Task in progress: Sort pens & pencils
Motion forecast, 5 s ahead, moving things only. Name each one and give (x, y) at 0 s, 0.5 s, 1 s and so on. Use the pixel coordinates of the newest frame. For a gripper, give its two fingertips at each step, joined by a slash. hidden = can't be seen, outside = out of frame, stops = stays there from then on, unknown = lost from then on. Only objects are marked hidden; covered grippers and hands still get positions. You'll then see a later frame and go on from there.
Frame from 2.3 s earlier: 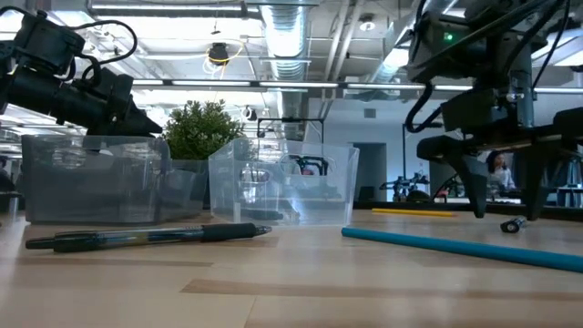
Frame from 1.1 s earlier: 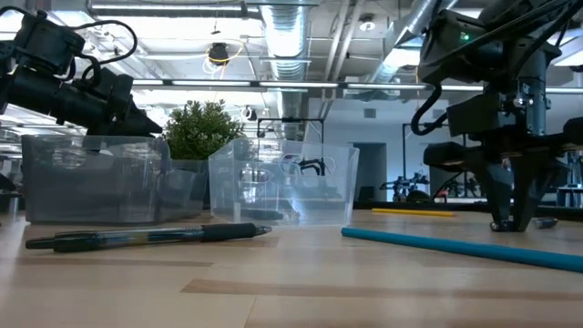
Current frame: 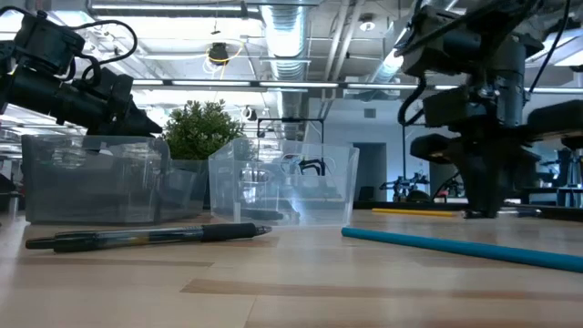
black gel pen: (503, 213) (437, 169) (363, 109) (325, 77) (296, 87) (274, 131) (271, 146) (270, 176) (268, 185) stops
robot's right gripper: (487, 218)/(475, 217) (419, 167)/(412, 167) (339, 96)/(336, 98) (306, 59)/(302, 59) (291, 69)/(284, 64) (274, 143)/(266, 135) (273, 138)/(266, 131) (274, 191)/(265, 185) stops

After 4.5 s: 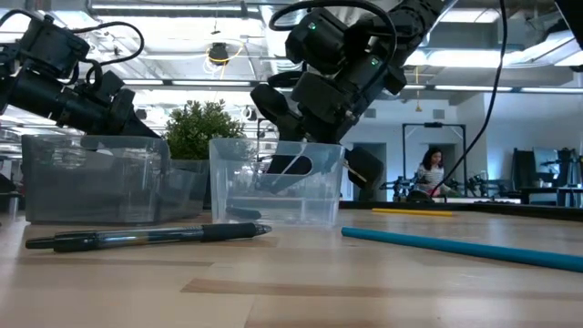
black gel pen: (268, 185) (267, 185) (266, 203) (265, 213) stops
robot's right gripper: (271, 192)/(263, 185) (271, 192)/(263, 185) (278, 197)/(258, 181) (277, 186)/(254, 165) (249, 61)/(242, 52) (289, 29)/(296, 39) (359, 103)/(372, 107) (390, 125)/(404, 126) (402, 145)/(416, 145) (401, 147)/(416, 147) (401, 165)/(415, 164)

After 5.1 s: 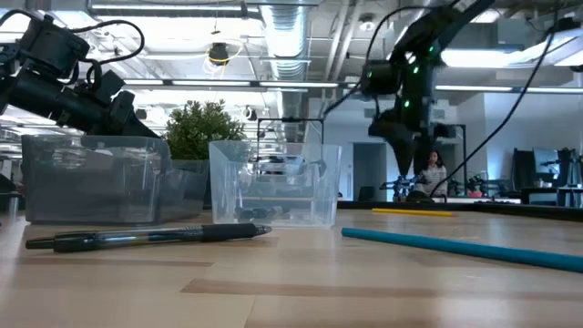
yellow pencil: (414, 212) (409, 212) (407, 212) (405, 212) (403, 212) stops
robot's right gripper: (401, 178)/(415, 176) (396, 216)/(408, 213) (394, 216)/(407, 215) (389, 216)/(402, 215) (393, 227)/(407, 226) (388, 220)/(402, 219) (388, 220)/(401, 218) (387, 220)/(395, 219) stops

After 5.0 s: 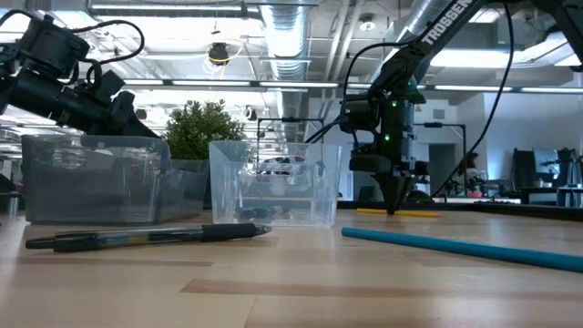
yellow pencil: (398, 212) (387, 205) (348, 158) (306, 114) (261, 72) (230, 36) (216, 10) (200, 23) (185, 37) (172, 47) (172, 48)
robot's left gripper: (153, 144)/(158, 141) (153, 143)/(158, 141) (153, 143)/(158, 141) (157, 140)/(161, 137) (166, 50)/(158, 38) (159, 32)/(148, 21) (165, 45)/(155, 34) (167, 57)/(154, 39) (166, 41)/(151, 23) (163, 27)/(148, 9) (175, 31)/(161, 13)
robot's right gripper: (390, 219)/(392, 219) (377, 206)/(380, 206) (348, 167)/(350, 167) (295, 110)/(298, 112) (253, 70)/(255, 73) (219, 20)/(221, 24) outside (177, 24)/(180, 28) (169, 41)/(172, 45) stops

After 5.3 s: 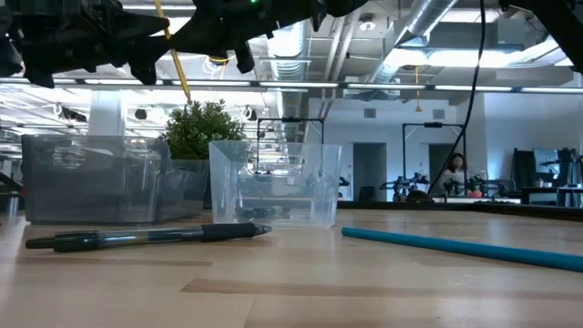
yellow pencil: (172, 48) (174, 51) (176, 54) (177, 56) (178, 62) (172, 81) (154, 112) (133, 146) (126, 155) (117, 169) (104, 187)
robot's left gripper: (179, 36)/(170, 24) (176, 32)/(175, 32) (176, 32)/(175, 32) (176, 33)/(176, 33) (178, 37)/(178, 36) (182, 67)/(182, 67) (174, 96)/(174, 96) (166, 136)/(166, 136) (160, 153)/(161, 153) (165, 157)/(167, 153) (168, 154)/(170, 150)
robot's right gripper: (168, 41)/(172, 45) (169, 44)/(173, 47) (169, 44)/(173, 48) (172, 56)/(178, 61) (229, 119)/(242, 128) (341, 138)/(343, 142) (343, 144)/(345, 147) (338, 144)/(341, 147) (332, 143)/(336, 147) stops

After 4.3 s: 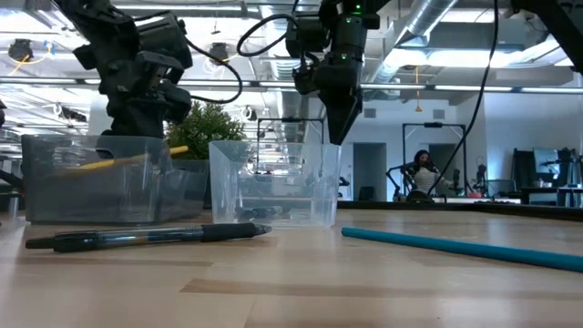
yellow pencil: (122, 161) (109, 179) (97, 198) (87, 212) stops
robot's left gripper: (161, 160)/(163, 158) (166, 157)/(168, 154) (188, 101)/(189, 96) (166, 2)/outside (140, 13)/(138, 10) (136, 6)/(133, 3) (134, 4)/outside (135, 10)/(132, 6) (140, 35)/(138, 33) (127, 13)/(123, 10) outside
robot's right gripper: (333, 143)/(336, 147) (333, 143)/(337, 147) (334, 143)/(337, 147) (307, 117)/(308, 123) (272, 48)/(271, 62) (284, 11)/(282, 27) outside/(327, 19) (386, 73)/(390, 105) (395, 79)/(395, 104) (385, 99)/(388, 116) (375, 111)/(381, 124)

